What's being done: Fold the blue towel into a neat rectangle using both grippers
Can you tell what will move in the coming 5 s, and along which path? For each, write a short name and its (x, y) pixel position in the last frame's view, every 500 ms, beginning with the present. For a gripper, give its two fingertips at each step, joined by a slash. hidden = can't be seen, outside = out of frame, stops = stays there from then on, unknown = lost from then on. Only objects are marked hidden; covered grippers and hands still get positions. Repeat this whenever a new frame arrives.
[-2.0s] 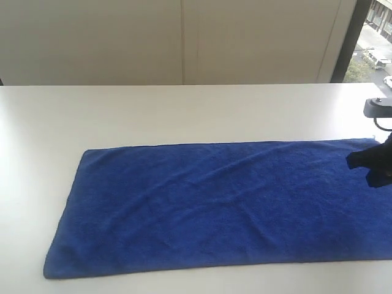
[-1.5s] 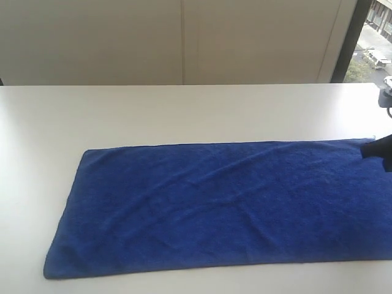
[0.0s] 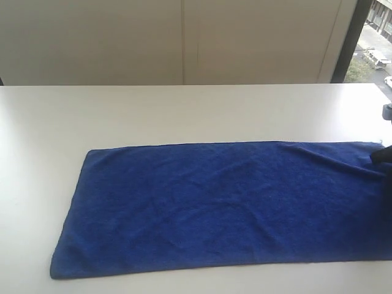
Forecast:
blue towel: (229, 207) (204, 208) (176, 208) (153, 209) (146, 209) (145, 209) (145, 209) (193, 214) (228, 217) (238, 218) (238, 218)
robot's left gripper: outside outside outside outside outside outside outside outside outside outside (123, 135)/(124, 136)
robot's right gripper: outside (295, 149)/(295, 149) (189, 150)/(189, 150) (112, 157)/(113, 157) (85, 166)/(103, 162) (148, 147)/(158, 141) (208, 193)/(208, 193) (254, 200)/(254, 200) (306, 216)/(306, 216) (289, 191)/(298, 187) (290, 173)/(303, 166)

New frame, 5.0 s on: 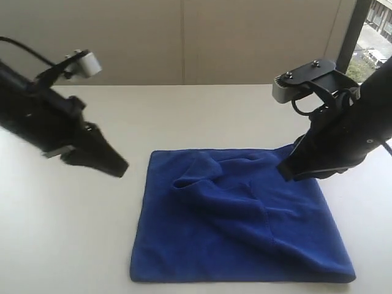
blue towel: (238, 218) (238, 218) (238, 218) (238, 218) (238, 218) (238, 218) (238, 218) (238, 218) (238, 218) (238, 217) (230, 215)
robot's left gripper: (123, 135)/(124, 136) (228, 111)/(247, 128) (227, 121)/(244, 140) (229, 121)/(241, 133) (234, 110)/(238, 114) (213, 106)/(216, 109) (206, 106)/(209, 108) (206, 105)/(209, 108) (206, 104)/(209, 107) (205, 96)/(209, 98) (178, 87)/(182, 89)
robot's right gripper: (290, 173)/(303, 166) (317, 172)/(332, 164) (325, 170)/(340, 162) (325, 170)/(341, 162) (325, 170)/(340, 162) (265, 186)/(276, 181) (249, 181)/(259, 178) (243, 178)/(253, 175) (243, 184)/(249, 182) (241, 158)/(241, 158) (166, 213)/(166, 213)

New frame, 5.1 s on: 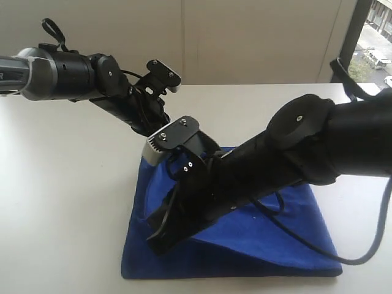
blue towel: (228, 215) (226, 214) (226, 215) (226, 215) (226, 215) (219, 218) (214, 221) (211, 221) (210, 220) stops
robot's left gripper: (177, 88)/(181, 90) (161, 87)/(175, 95) (157, 104)/(170, 112) (159, 109)/(172, 116) (165, 111)/(167, 112) (162, 98)/(164, 99) (160, 93)/(162, 95) (155, 96)/(157, 97) (155, 92)/(157, 93) (152, 94)/(154, 96) (152, 104)/(153, 105)
robot's right gripper: (153, 221)/(153, 221) (143, 237)/(143, 236) (138, 241)/(138, 241) (138, 241)/(138, 240) (138, 241)/(138, 240) (131, 245)/(131, 245) (121, 238)/(122, 238) (120, 245)/(120, 244) (123, 251)/(123, 251) (116, 263)/(116, 263) (112, 270)/(112, 270)

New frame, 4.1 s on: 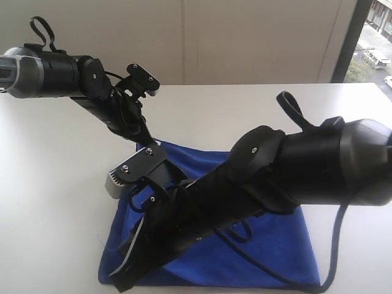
blue towel: (210, 219) (209, 219) (208, 220) (207, 220) (206, 220) (206, 220) (201, 227) (193, 244) (193, 254) (196, 247) (215, 217)
robot's left gripper: (154, 92)/(156, 93) (152, 97)/(154, 98) (152, 104)/(153, 105) (141, 95)/(158, 112) (121, 88)/(122, 89) (39, 77)/(42, 78) outside outside outside outside outside
robot's right gripper: (123, 255)/(123, 255) (116, 266)/(116, 266) (111, 272)/(111, 271) (90, 274)/(113, 247) (209, 191)/(212, 188) (247, 241)/(247, 241) (251, 266)/(251, 266) outside (160, 221)/(160, 221) (152, 202)/(152, 202) (217, 155)/(217, 155)

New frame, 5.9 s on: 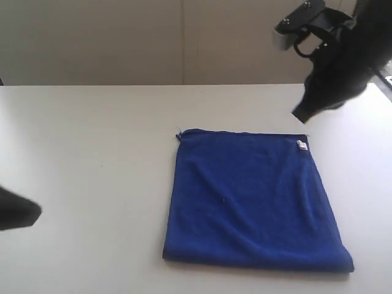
blue towel: (253, 203) (253, 203) (253, 203) (253, 203) (253, 203) (253, 203) (253, 203) (253, 203) (235, 203) (213, 201) (206, 200)
robot's left gripper: (27, 163)/(29, 165) (152, 170)/(152, 174) (180, 176)/(181, 207) (191, 190)/(190, 221) (192, 191)/(192, 221) (191, 196)/(191, 227) (210, 121)/(211, 123) (226, 140)/(227, 141) (201, 144)/(202, 145) (181, 143)/(182, 144) (174, 142)/(176, 143)
robot's right gripper: (306, 113)/(306, 113) (337, 208)/(338, 204) (342, 256)/(336, 217) (341, 259)/(335, 220) (336, 252)/(333, 213) (338, 132)/(339, 131) (340, 120)/(340, 120) stops

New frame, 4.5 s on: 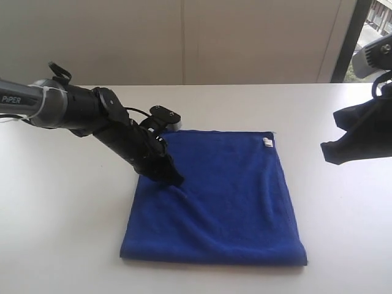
blue towel: (213, 201) (206, 200) (201, 202) (200, 202) (200, 202) (200, 202) (200, 202) (200, 202) (200, 202) (200, 202) (199, 208)
robot's left gripper: (181, 143)/(182, 144) (174, 142)/(176, 143) (170, 132)/(172, 133) (132, 136)/(137, 147) (120, 186)/(121, 188) (151, 204)/(152, 206) (152, 203)/(152, 206) (146, 190)/(147, 214) (147, 191)/(146, 229) (148, 202)/(147, 239) (147, 221)/(147, 227)
robot's right gripper: (339, 117)/(339, 117) (339, 117)/(339, 117) (345, 100)/(345, 100) (319, 171)/(319, 171) (296, 230)/(296, 229) (280, 235)/(280, 235) (277, 235)/(277, 235) (275, 235)/(274, 223) (281, 254)/(276, 221) (283, 273)/(277, 242) (281, 262)/(279, 253)

